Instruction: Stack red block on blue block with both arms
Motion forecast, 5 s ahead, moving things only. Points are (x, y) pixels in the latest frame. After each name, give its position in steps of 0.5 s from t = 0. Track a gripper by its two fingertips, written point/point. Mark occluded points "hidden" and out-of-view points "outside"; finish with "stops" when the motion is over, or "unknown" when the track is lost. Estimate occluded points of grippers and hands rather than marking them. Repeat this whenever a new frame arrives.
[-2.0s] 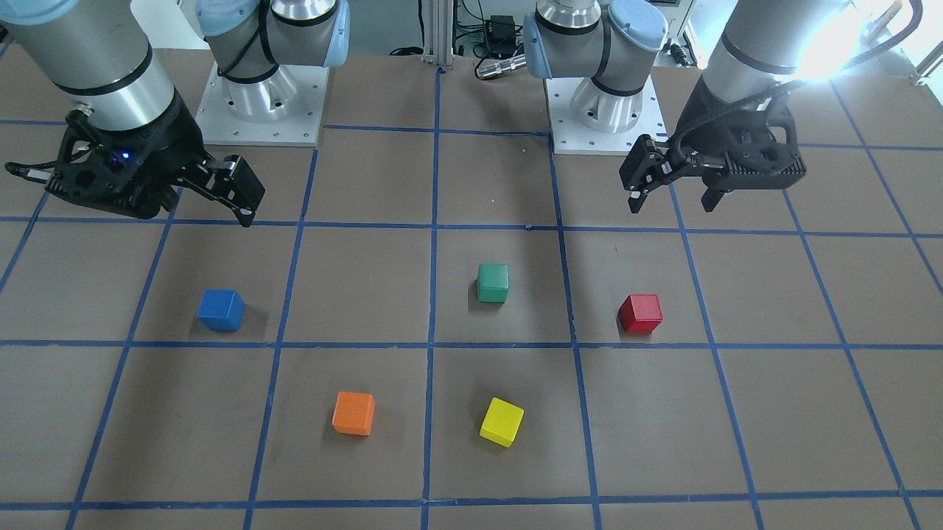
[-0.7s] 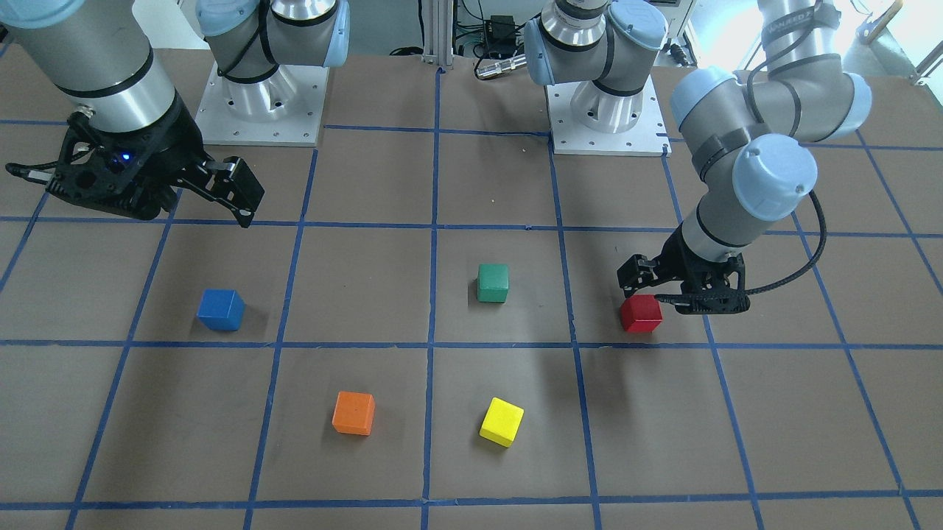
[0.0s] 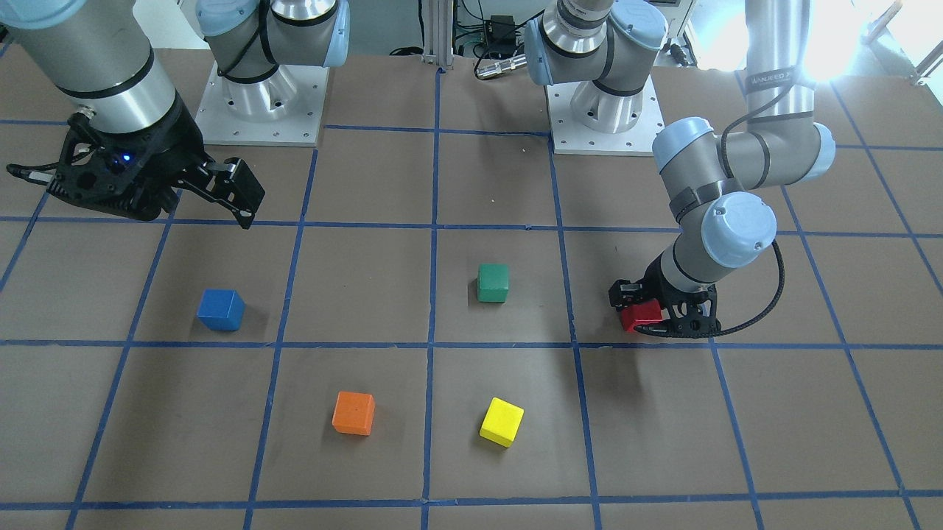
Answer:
red block: (639, 314) (592, 319) (545, 323) (477, 319) (389, 300) (383, 299) stops
robot's left gripper: (661, 303)/(618, 305) (666, 308)/(637, 310) (648, 320)/(613, 320) (492, 305)/(456, 303) (404, 289)/(372, 288) (393, 291)/(362, 290) (402, 287)/(353, 285) (477, 289)/(420, 295) (642, 279)/(581, 294) (707, 245)/(638, 251) (681, 232)/(614, 231)
robot's right gripper: (248, 223)/(178, 208) (247, 222)/(178, 208) (252, 222)/(183, 208) (260, 221)/(193, 207) (258, 222)/(191, 208) (258, 222)/(191, 208) (256, 222)/(189, 208) (263, 222)/(196, 209) (334, 251)/(272, 241) (387, 285)/(331, 280) (400, 298)/(347, 294)

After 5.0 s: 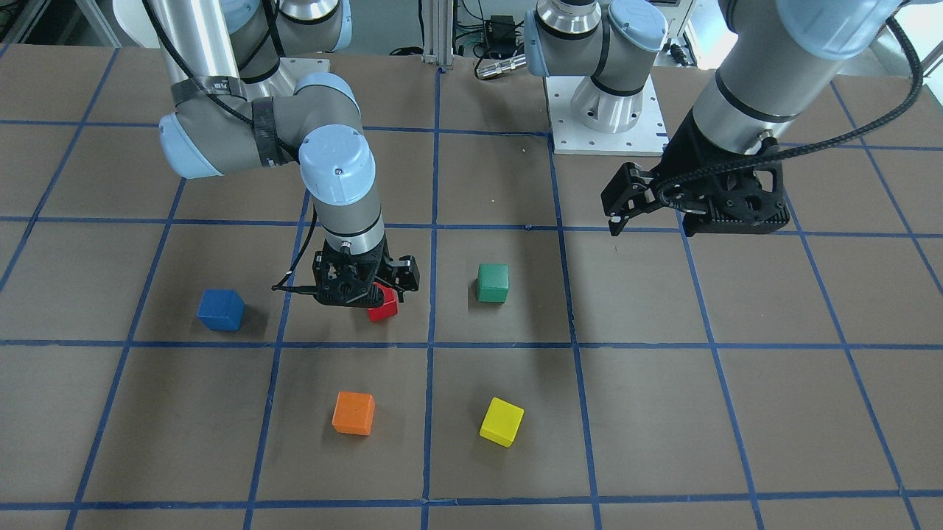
red block: (379, 299) (380, 300) (381, 300) (344, 297) (299, 293) (232, 288) (205, 292) stops
robot's left gripper: (682, 231)/(615, 231) (672, 240)/(608, 239) (671, 240)/(607, 240) (670, 239)/(607, 239) (666, 241)/(603, 240) stops
robot's right gripper: (399, 297)/(346, 294) (405, 298)/(354, 296) (406, 295)/(359, 297) (396, 299)/(365, 301) (338, 297)/(304, 297) (244, 284)/(208, 284) (218, 291)/(183, 291) stops

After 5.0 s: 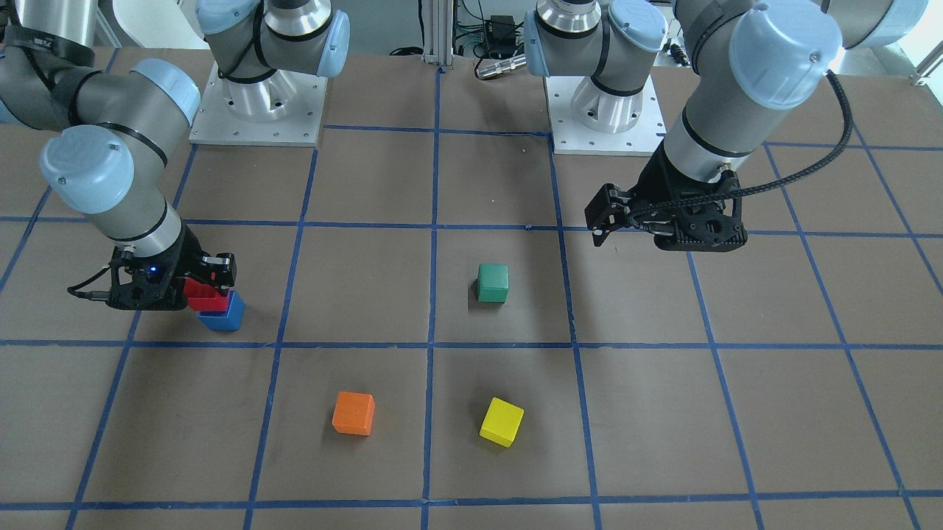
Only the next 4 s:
robot's left gripper: (660, 242)/(598, 241) (659, 242)/(598, 241) (659, 243)/(598, 242) (659, 242)/(598, 241) (660, 241)/(598, 240) (661, 239)/(599, 238) (670, 235)/(606, 234) (677, 227)/(610, 226) (665, 220)/(596, 216)
robot's right gripper: (224, 292)/(190, 292) (225, 292)/(192, 292) (226, 293)/(192, 293) (227, 294)/(189, 293) (206, 299)/(156, 298) (207, 271)/(150, 267) (266, 225)/(200, 220) (278, 218)/(213, 211) (279, 223)/(208, 211)

